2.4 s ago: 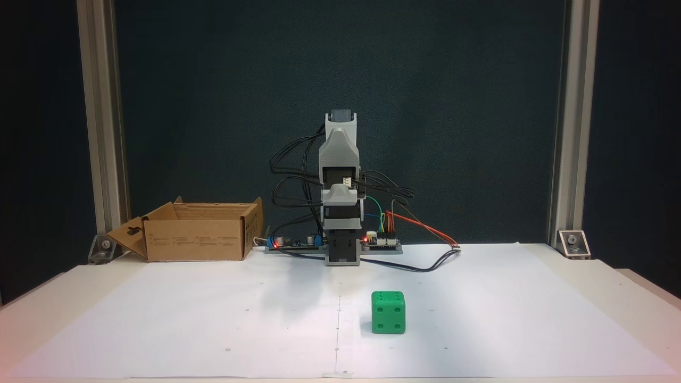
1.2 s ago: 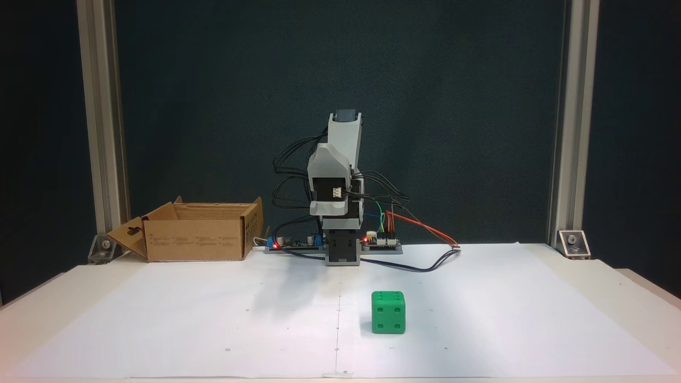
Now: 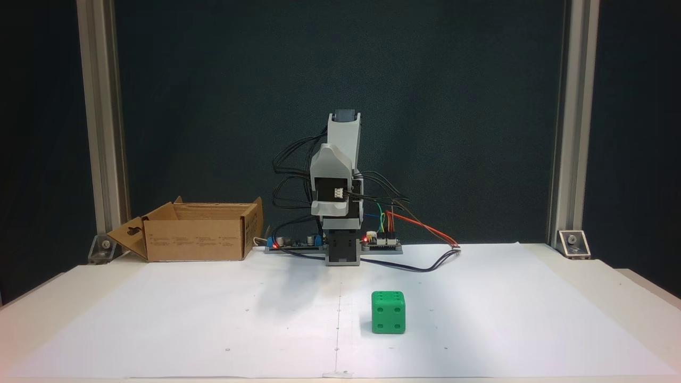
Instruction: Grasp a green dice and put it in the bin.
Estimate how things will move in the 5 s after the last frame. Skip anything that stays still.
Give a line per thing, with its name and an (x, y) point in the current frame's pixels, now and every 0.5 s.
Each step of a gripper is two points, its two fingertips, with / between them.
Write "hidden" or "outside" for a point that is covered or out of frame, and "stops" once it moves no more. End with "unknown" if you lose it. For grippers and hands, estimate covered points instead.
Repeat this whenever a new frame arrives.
gripper: (336, 118)/(333, 157) (338, 118)/(336, 161) (345, 119)/(344, 168) (369, 172)/(366, 203) (387, 210)/(389, 229) (398, 265)/(398, 274) (402, 272)/(402, 280) (417, 280)/(414, 285) (412, 313)/(410, 310) (412, 334)/(409, 327) (412, 343)/(409, 335)

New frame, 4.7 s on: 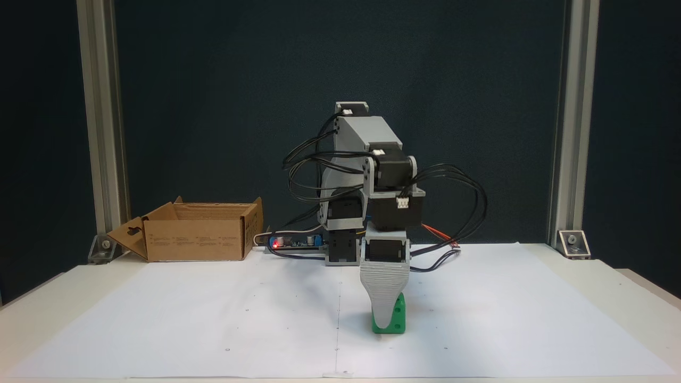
green dice: (388, 313) (388, 313) (385, 304) (365, 258) (346, 212) (315, 175) (233, 171) (211, 200) (211, 206) hidden hidden
gripper: (412, 342)/(409, 333) (411, 345)/(409, 336) (411, 353)/(409, 343) (410, 356)/(409, 351) (394, 290)/(397, 292) (292, 160)/(305, 175) (173, 151)/(189, 164) (162, 184)/(177, 193) (169, 189)/(183, 198) (134, 155)/(162, 179) (175, 67)/(195, 118)

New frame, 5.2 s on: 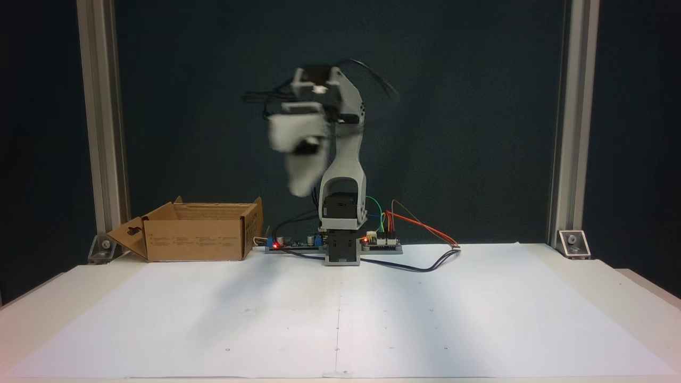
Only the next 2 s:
gripper: (271, 95)/(281, 146) (340, 171)/(340, 214) (340, 141)/(340, 189) (341, 116)/(340, 158) (340, 109)/(339, 147)

